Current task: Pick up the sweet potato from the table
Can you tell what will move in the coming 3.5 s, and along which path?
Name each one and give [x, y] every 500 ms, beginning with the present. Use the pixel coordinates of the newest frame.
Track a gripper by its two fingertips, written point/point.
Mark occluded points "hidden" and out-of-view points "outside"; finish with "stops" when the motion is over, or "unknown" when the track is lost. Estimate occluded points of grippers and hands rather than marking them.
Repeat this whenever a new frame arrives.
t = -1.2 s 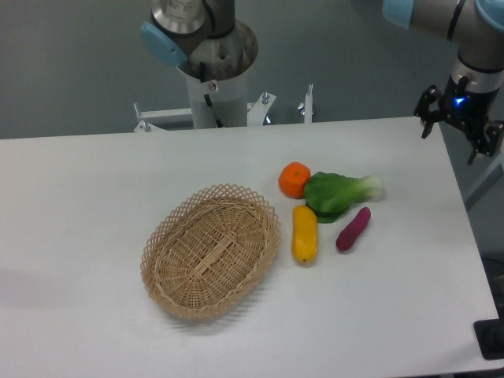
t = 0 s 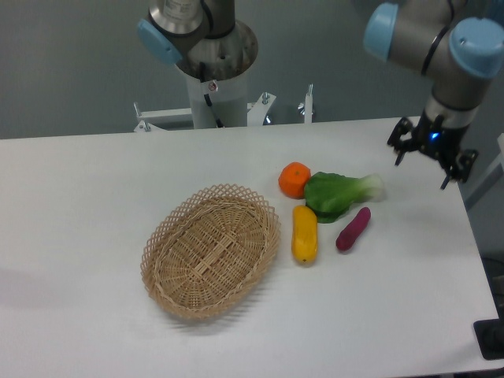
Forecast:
purple sweet potato: [353, 229] [353, 229] [353, 229] [353, 229] [353, 229] [364, 230] [376, 218] [374, 199]
gripper: [443, 183]/[400, 162] [407, 223]/[366, 206] [383, 229]/[344, 213] [372, 236]/[335, 218] [361, 237]/[347, 231] [368, 237]/[359, 232] [387, 225]/[377, 220] [378, 196]/[365, 190]

